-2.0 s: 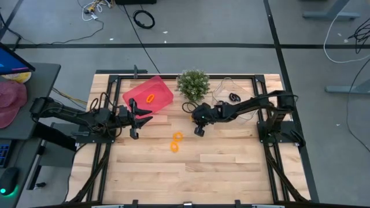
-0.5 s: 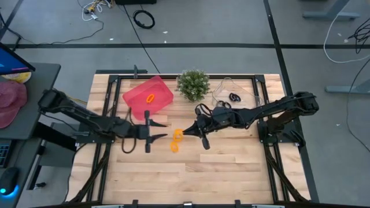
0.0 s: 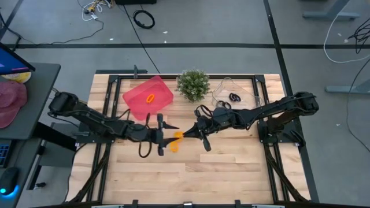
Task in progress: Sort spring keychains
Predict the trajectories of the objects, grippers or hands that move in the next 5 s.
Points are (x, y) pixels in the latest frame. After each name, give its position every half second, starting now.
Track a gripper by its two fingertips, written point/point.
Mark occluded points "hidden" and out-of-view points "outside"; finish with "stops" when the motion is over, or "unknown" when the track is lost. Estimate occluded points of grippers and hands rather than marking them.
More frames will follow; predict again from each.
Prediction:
orange spring keychain: (179, 133) (179, 134) (179, 134) (174, 128) (161, 116) (148, 104) (140, 97) (140, 96) hidden hidden hidden
robot's left gripper: (179, 128)/(179, 138) (181, 133)/(181, 134) (181, 132)/(181, 133) (178, 126)/(178, 127) (162, 110)/(163, 111) (145, 102)/(146, 102) (139, 97)/(140, 97) (137, 95)/(140, 97) (135, 94)/(141, 98) stops
robot's right gripper: (184, 136)/(184, 136) (184, 136)/(183, 135) (184, 137)/(184, 135) (186, 138)/(184, 129) (196, 124)/(198, 115) (199, 122)/(200, 113) (199, 122)/(200, 114) (199, 122)/(200, 114) (199, 122)/(200, 114) (198, 122)/(199, 112) (216, 123)/(216, 113)

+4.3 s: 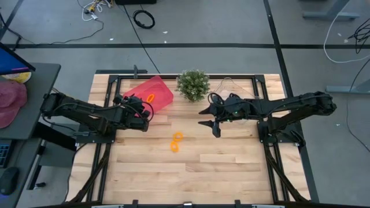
robot's left gripper: (135, 94)/(142, 98) (136, 96)/(142, 100) (137, 96)/(144, 100) (139, 97)/(145, 101) (141, 98)/(147, 103) (156, 105)/(160, 111) (163, 115)/(166, 121) (172, 122)/(174, 129) (176, 128)/(177, 135) stops
robot's right gripper: (199, 122)/(199, 113) (203, 126)/(204, 115) (233, 118)/(233, 108) (245, 117)/(244, 107) (237, 120)/(237, 110) (232, 116)/(234, 107) stops

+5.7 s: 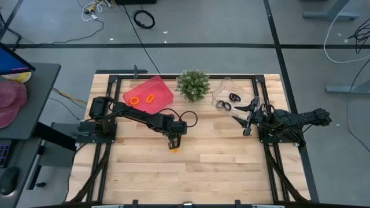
orange spring keychain: hidden hidden (187, 117) (167, 107) (147, 97) (147, 97) (149, 97) (151, 97) (151, 99) (149, 102) hidden
robot's left gripper: (176, 133)/(176, 133) (182, 123)/(182, 124) (185, 114)/(185, 114) (154, 99)/(155, 99) (145, 96)/(145, 96) (142, 96)/(145, 96) (141, 95)/(147, 97) (141, 94)/(146, 96) (140, 94)/(145, 96) (146, 95)/(150, 97) (159, 100)/(162, 103)

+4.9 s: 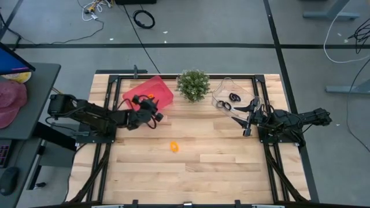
robot's left gripper: (155, 98)/(158, 100) (167, 123)/(168, 127) (172, 138)/(172, 143) (174, 142)/(174, 146) (173, 144)/(173, 148) (173, 142)/(173, 146) (172, 146)/(172, 146) (176, 147)/(176, 150) (174, 138)/(174, 145) (172, 141)/(172, 143) (177, 134)/(177, 134)

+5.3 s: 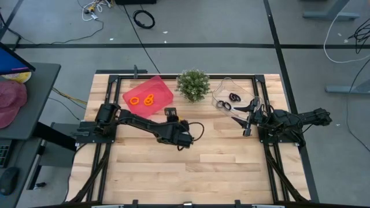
orange spring keychain: (177, 121) (169, 108) (154, 100) (147, 97) (146, 97) (146, 97) (146, 98) (147, 99) hidden hidden hidden
robot's left gripper: (176, 115)/(176, 116) (163, 102)/(164, 102) (149, 96)/(149, 96) (141, 95)/(141, 95) (140, 95)/(142, 96) (139, 94)/(143, 97) (140, 94)/(144, 98) (139, 96)/(144, 99) (139, 99)/(144, 102) (139, 101)/(144, 105) (140, 97)/(145, 101)

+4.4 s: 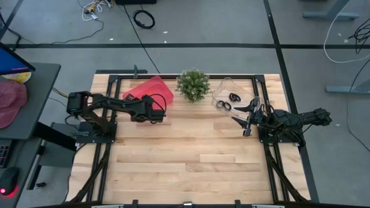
robot's left gripper: (138, 101)/(143, 104) (139, 99)/(144, 103) (147, 98)/(152, 102) (173, 109)/(175, 114) (187, 117)/(188, 123) (169, 115)/(167, 122) (151, 111)/(151, 118) (140, 106)/(140, 113) (138, 111)/(138, 118) (145, 119)/(144, 126) (145, 120)/(144, 127)

